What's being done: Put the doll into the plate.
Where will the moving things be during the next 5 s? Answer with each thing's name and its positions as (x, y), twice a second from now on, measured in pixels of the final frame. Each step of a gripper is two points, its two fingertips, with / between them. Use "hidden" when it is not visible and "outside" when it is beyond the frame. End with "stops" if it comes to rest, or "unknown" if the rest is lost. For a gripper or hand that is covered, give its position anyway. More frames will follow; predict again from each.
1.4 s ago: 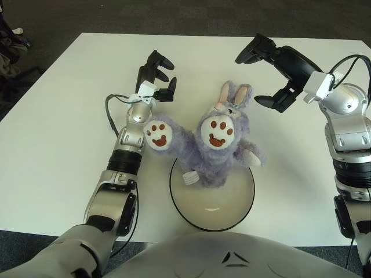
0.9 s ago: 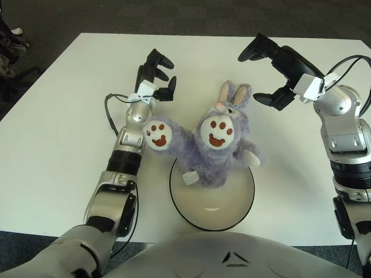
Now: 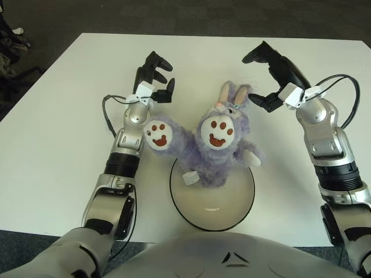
left gripper: (173, 78)/(172, 69) (171, 81)/(171, 72) (168, 83)/(168, 75) (163, 84)/(165, 77) (160, 85)/(162, 79) (159, 86)/(160, 81) (158, 88)/(160, 83) (158, 90)/(160, 86) (158, 93)/(159, 89) (160, 100)/(161, 94) (162, 106)/(164, 98)
right gripper: (248, 96)/(243, 61) (245, 93)/(247, 60) (245, 89)/(249, 62) (247, 86)/(251, 65) (249, 85)/(253, 68) (249, 86)/(252, 72) (250, 89)/(252, 78) (253, 91)/(254, 85) (256, 93)/(255, 90) (257, 96)/(257, 93) (257, 99)/(257, 97)

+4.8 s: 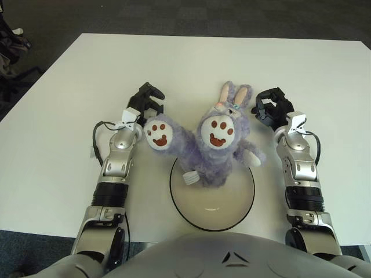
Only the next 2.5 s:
left gripper: (162, 105)/(164, 97) (163, 107)/(164, 99) (163, 109)/(164, 101) (161, 109)/(162, 102) (160, 108)/(161, 101) (158, 108)/(158, 101)
right gripper: (257, 98)/(257, 96) (258, 101)/(258, 99) (258, 105)/(258, 103) (257, 108)/(257, 105) (257, 111)/(256, 107) (257, 112)/(257, 108)

